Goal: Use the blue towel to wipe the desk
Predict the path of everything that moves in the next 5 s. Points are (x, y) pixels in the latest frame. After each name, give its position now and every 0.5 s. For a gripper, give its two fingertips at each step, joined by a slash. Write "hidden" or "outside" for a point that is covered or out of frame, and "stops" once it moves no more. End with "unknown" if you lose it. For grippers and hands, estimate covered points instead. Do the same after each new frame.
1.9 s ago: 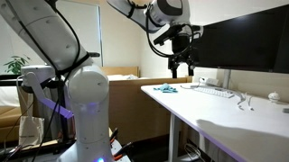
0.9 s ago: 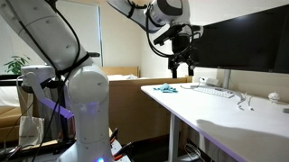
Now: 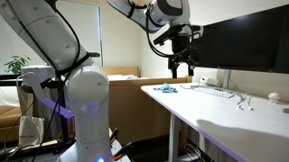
gripper: (191, 76)/(176, 79) (186, 75)/(173, 77) (178, 70)/(169, 71) (168, 71)/(162, 71) (166, 74)/(160, 73) (166, 73)/(160, 73) (167, 74)/(161, 74) (166, 78)/(160, 77) (167, 86)/(162, 85) (166, 90)/(162, 89) (164, 89)/(163, 89)

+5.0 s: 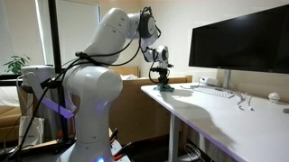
blue towel: (164, 88) (164, 88) (164, 88) (164, 88) (164, 88) (164, 88) (160, 87) (152, 85) stops
gripper: (164, 89)/(163, 89) (164, 88)/(160, 87) (165, 86)/(160, 85) (167, 88)/(163, 87) (166, 88)/(165, 88) (165, 88)/(164, 88) (161, 87)/(160, 87) (152, 86)/(152, 85) stops

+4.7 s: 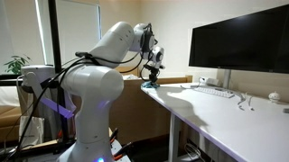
blue towel: (150, 85) (151, 86) (154, 87) (156, 89) (159, 91) (162, 93) (166, 94) (168, 95) (169, 95) (170, 96) (173, 97)
gripper: (151, 86)/(151, 85) (152, 86)/(151, 86) (155, 88)/(154, 87) (156, 89)/(155, 89) (158, 91)/(158, 91) (163, 93)/(163, 93) (168, 95)/(167, 94) (169, 96)/(169, 95) (170, 96)/(170, 95) (170, 96)/(170, 95) (172, 97)/(172, 96)

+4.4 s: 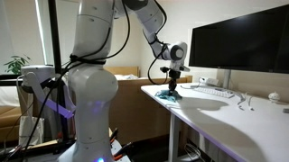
blue towel: (169, 95) (172, 97) (176, 99) (179, 100) (187, 104) (205, 112) (230, 125) (259, 141) (278, 151) hidden hidden
gripper: (170, 96)/(170, 95) (172, 96)/(171, 96) (175, 98)/(175, 97) (180, 101)/(180, 100) (187, 104)/(187, 104) (204, 112)/(205, 111) (228, 125)/(228, 124) (258, 141)/(258, 139) outside outside outside

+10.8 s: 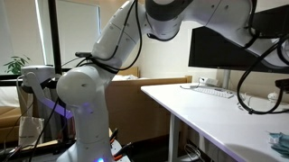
blue towel: (283, 145) (275, 140) (265, 135) (264, 134) (260, 130) (254, 125) (244, 119) (233, 115) (221, 110) (207, 107) (203, 105)
gripper: outside (285, 145)/(286, 144) (264, 134)/(265, 134) (265, 134)/(266, 133) (262, 130)/(262, 129) (253, 124)/(253, 124) (244, 120)/(245, 119) (232, 114)/(232, 114) (221, 110)/(221, 110) (206, 107)/(206, 106) (204, 106)/(204, 105)

